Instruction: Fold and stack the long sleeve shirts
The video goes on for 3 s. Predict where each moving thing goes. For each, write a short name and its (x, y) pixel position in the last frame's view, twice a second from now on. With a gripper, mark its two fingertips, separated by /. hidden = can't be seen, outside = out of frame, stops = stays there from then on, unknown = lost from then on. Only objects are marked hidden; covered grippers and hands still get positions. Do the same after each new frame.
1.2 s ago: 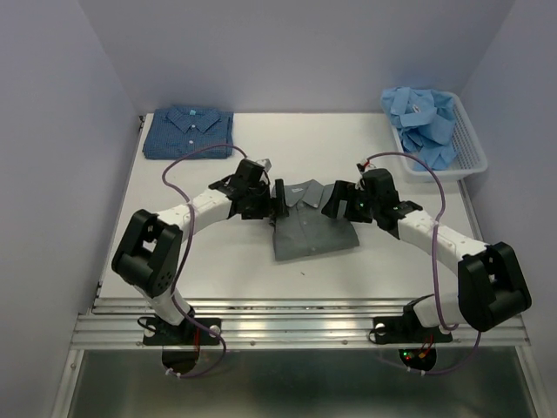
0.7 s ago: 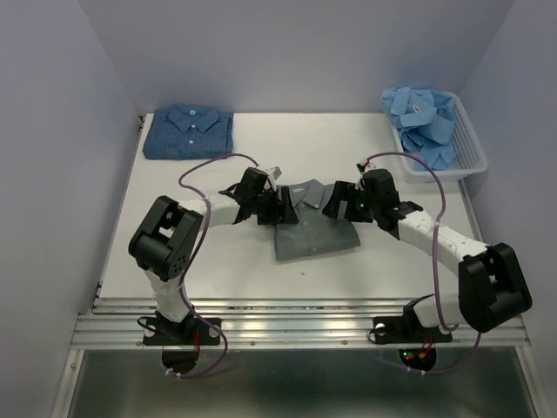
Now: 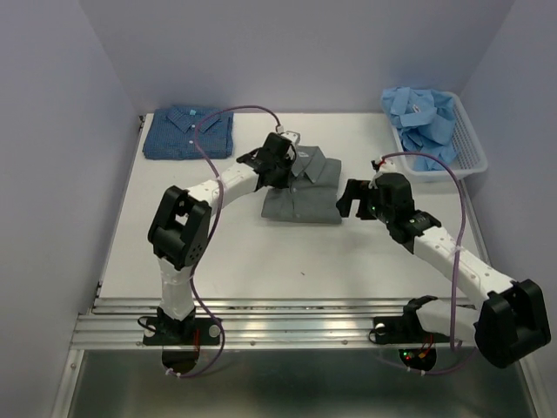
folded gray shirt: (304, 186) (262, 149) (220, 116) (221, 108) (216, 118) (204, 126) (198, 129)
robot's left gripper: (284, 183)/(284, 183) (231, 135)/(232, 136) (200, 99)/(201, 99) (198, 96)/(199, 96) (202, 109)/(203, 109) (179, 125)/(180, 126) (137, 113)/(165, 111)
robot's right gripper: (338, 202)/(365, 203) (349, 199)/(378, 200) (352, 198)/(382, 199) (355, 198)/(384, 199) (358, 203)/(388, 205) stops

